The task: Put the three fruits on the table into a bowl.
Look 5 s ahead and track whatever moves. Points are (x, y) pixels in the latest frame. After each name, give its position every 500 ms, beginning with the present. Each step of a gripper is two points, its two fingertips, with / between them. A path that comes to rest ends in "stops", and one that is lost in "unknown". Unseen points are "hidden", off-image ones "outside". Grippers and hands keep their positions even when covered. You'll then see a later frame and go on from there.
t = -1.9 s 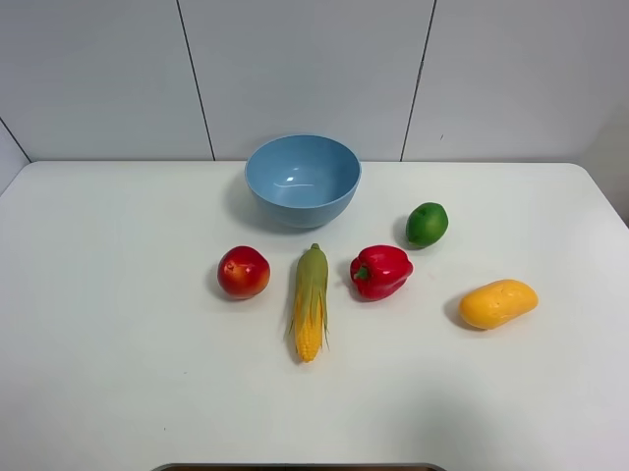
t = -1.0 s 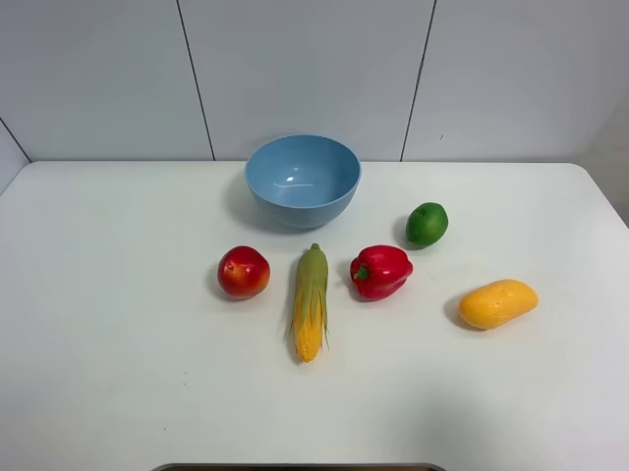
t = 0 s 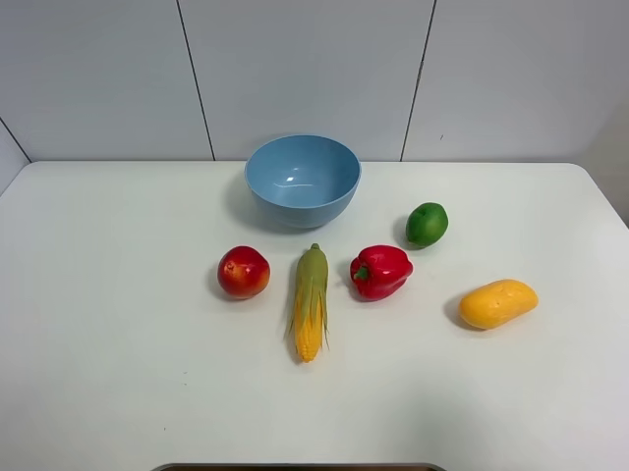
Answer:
black robot gripper: outside outside outside outside (595, 221)/(593, 147) (537, 243)/(520, 178) (528, 297)/(511, 229) (537, 305)/(506, 239) (524, 316)/(495, 252) (513, 327)/(486, 268) (506, 337)/(481, 279)

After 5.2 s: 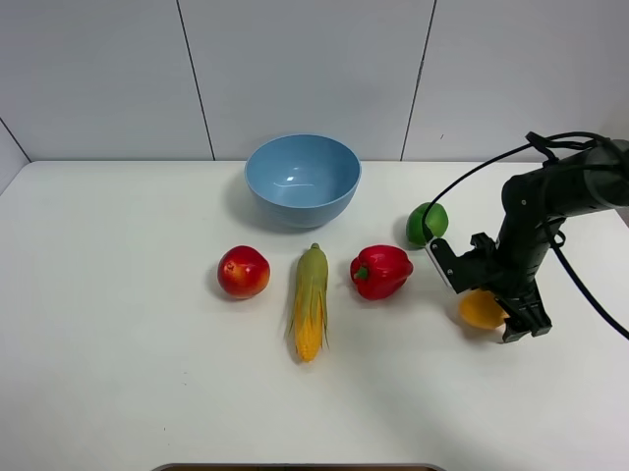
yellow mango: (497, 303) (498, 303) (500, 306) (513, 280) (535, 219) (484, 139) (420, 86) (361, 84) (315, 103) (303, 144) (301, 170)
black robot gripper: (504, 340)/(480, 283) (502, 339)/(480, 284) (499, 333)/(485, 290) (505, 307)/(496, 266) (520, 251)/(516, 207) (452, 161)/(472, 141) (385, 97)/(415, 92) (331, 92)/(358, 88) (289, 108)/(313, 103) (279, 149)/(301, 141) (278, 175)/(300, 166)

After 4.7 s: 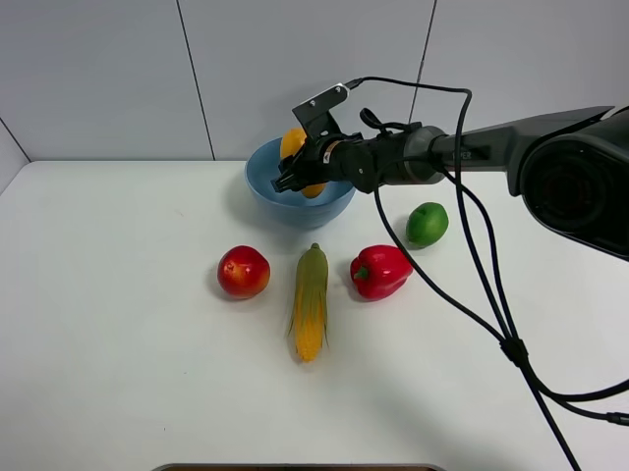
yellow mango: (303, 163) (300, 175) (300, 181) (300, 188) stops
black robot gripper: (280, 168)/(301, 159) (277, 181)/(299, 170) (275, 182)/(295, 163) (274, 184)/(292, 156) (282, 157)/(298, 130) (325, 76)/(338, 69) (424, 74)/(490, 82) (503, 88)/(607, 109) (473, 142)/(556, 169) (436, 172)/(505, 197) (424, 188)/(490, 210)

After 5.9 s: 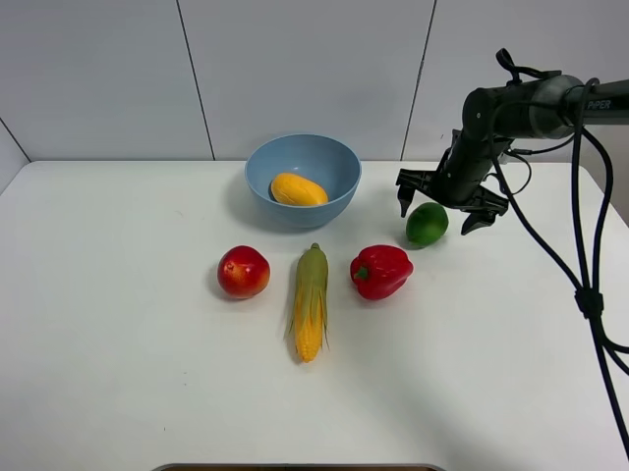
green lime: (427, 225) (427, 225) (427, 225) (427, 225) (429, 225) (431, 226) (438, 209) (432, 108) (368, 55) (325, 72) (314, 113)
black robot gripper: (403, 217)/(463, 235) (400, 228)/(458, 244) (400, 232)/(456, 247) (401, 233)/(457, 247) (405, 235)/(453, 247) (408, 236)/(452, 246) (414, 219)/(456, 228) (400, 118)/(452, 122) (339, 72)/(376, 63) (301, 92)/(324, 76) (292, 132)/(313, 115)

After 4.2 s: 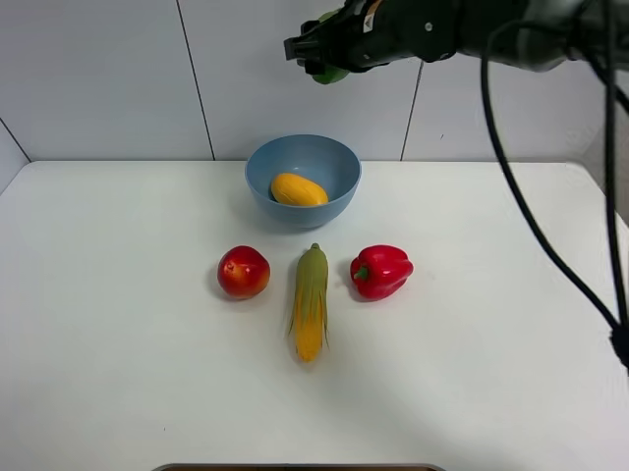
green lime: (332, 47) (321, 88) (309, 130) (300, 164) (301, 172) (303, 180) stops
black robot gripper: (307, 69)/(331, 53) (298, 108)/(320, 92) (288, 148)/(308, 130) (280, 180)/(298, 160) (275, 180)/(296, 155) (269, 181)/(293, 150) (289, 122)/(308, 102) (309, 60)/(323, 51) (398, 16)/(425, 5) outside outside

